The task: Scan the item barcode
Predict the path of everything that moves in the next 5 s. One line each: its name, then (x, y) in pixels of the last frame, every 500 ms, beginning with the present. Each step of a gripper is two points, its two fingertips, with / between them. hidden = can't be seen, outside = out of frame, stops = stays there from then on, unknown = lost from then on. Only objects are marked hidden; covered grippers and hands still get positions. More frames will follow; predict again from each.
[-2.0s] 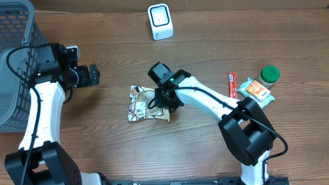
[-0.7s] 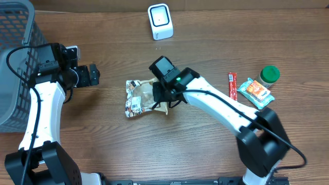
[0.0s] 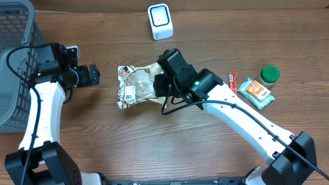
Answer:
beige and brown snack pouch: (143, 86) (139, 78) (136, 71) hidden hidden hidden (177, 1) (180, 3) (180, 4) stops
robot's right gripper: (156, 86)/(160, 85) (155, 84)/(159, 84) (144, 68)/(148, 68) (150, 23)/(154, 22) outside outside outside outside (173, 2)/(176, 0) (169, 4)/(172, 2) (183, 2)/outside

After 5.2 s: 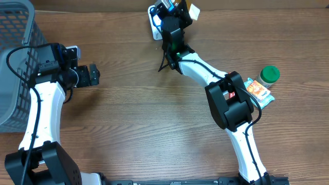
beige and brown snack pouch: (181, 6) (177, 7) (169, 12) (167, 10) (162, 6) (172, 31) (187, 63) (199, 89) (199, 90) (201, 91) (208, 92)
red stick packet: (233, 90) (233, 90) (233, 90) (233, 90) (233, 90) (233, 90) (233, 90) (233, 90) (233, 90) (234, 90) (239, 85)
robot's right gripper: (182, 5)/(184, 3) (177, 7)/(179, 5) (167, 17)/(169, 14) (167, 9)/(170, 7) (168, 7)/(172, 5) (189, 57)/(192, 55) (203, 81)/(216, 79) (192, 72)/(204, 72) (172, 84)/(181, 85) (185, 103)/(195, 104) (201, 106)/(214, 106)

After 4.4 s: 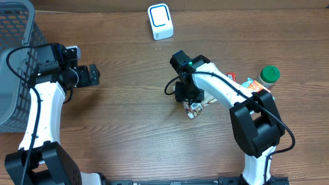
beige and brown snack pouch: (200, 90) (207, 92) (211, 92) (213, 93) (216, 94) (222, 94) (226, 92) stops
red stick packet: (233, 90) (238, 86) (242, 82) (242, 82) (242, 82) (245, 80) stops
robot's right gripper: (182, 101)/(192, 102) (201, 107)/(214, 106) (197, 102)/(214, 102) (191, 83)/(206, 86) (197, 96)/(213, 99) (204, 97)/(219, 99) (214, 104)/(230, 103) (204, 94)/(220, 94) (196, 91)/(220, 91) stops

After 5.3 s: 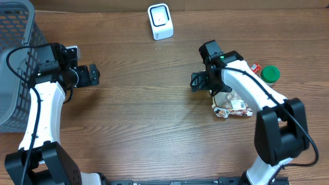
robot's right gripper: (196, 89)/(220, 89) (204, 69)/(232, 69) (232, 74)/(264, 73) (241, 80)/(274, 78) (250, 103)/(280, 102) (248, 99)/(276, 95) (244, 102)/(274, 94) (231, 103)/(258, 97) (227, 106)/(253, 101) stops

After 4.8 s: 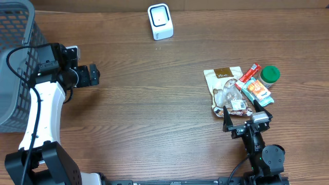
robot's left gripper: (72, 78)/(96, 74) (72, 78)/(96, 74) (72, 78)/(96, 74) (67, 67)/(95, 65) (54, 63)/(87, 61) (65, 79)/(99, 80) (72, 94)/(107, 99) (68, 96)/(106, 100) (74, 102)/(105, 101) (81, 110)/(108, 107) (80, 110)/(108, 107)

